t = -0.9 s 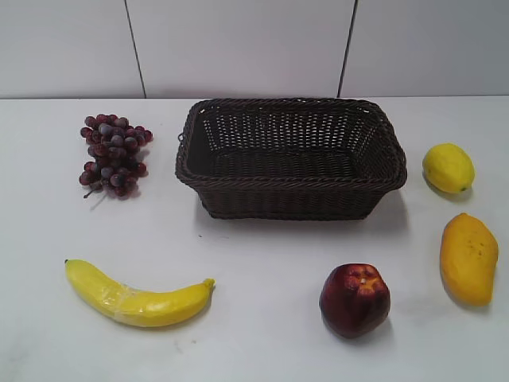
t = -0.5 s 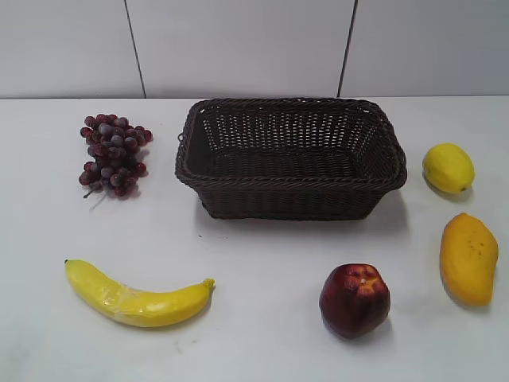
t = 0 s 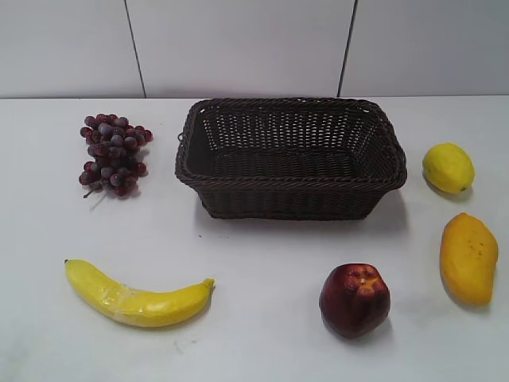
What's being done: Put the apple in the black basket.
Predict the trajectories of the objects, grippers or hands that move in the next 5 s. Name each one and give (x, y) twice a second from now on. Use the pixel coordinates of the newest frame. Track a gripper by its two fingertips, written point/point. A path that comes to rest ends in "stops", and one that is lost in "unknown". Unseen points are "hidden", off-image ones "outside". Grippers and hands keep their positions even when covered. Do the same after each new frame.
dark red apple: (355, 301) (355, 301) (355, 301) (355, 301) (355, 301) (355, 301) (355, 301) (355, 301) (355, 300) (354, 300) (369, 268)
robot's left gripper: outside outside outside (21, 179)/(51, 183) (112, 178)/(134, 213) (277, 201)/(304, 249) (354, 244)/(384, 299) (355, 259)/(386, 318) (360, 266)/(390, 323) (356, 275)/(383, 326) (357, 267)/(386, 318)

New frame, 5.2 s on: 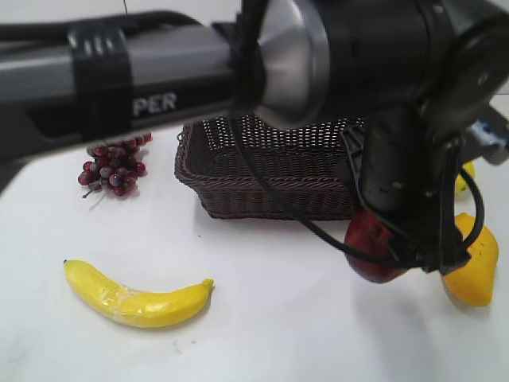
dark red apple: (380, 245) (338, 113) (268, 81) (270, 116) (272, 151) (274, 156) stops
robot's left gripper: (380, 218)/(415, 268) (317, 69)/(354, 104) (249, 58)/(285, 76) (262, 144)/(292, 159) (262, 145)/(296, 162) (249, 64)/(287, 83) (135, 8)/(176, 22) outside outside outside outside

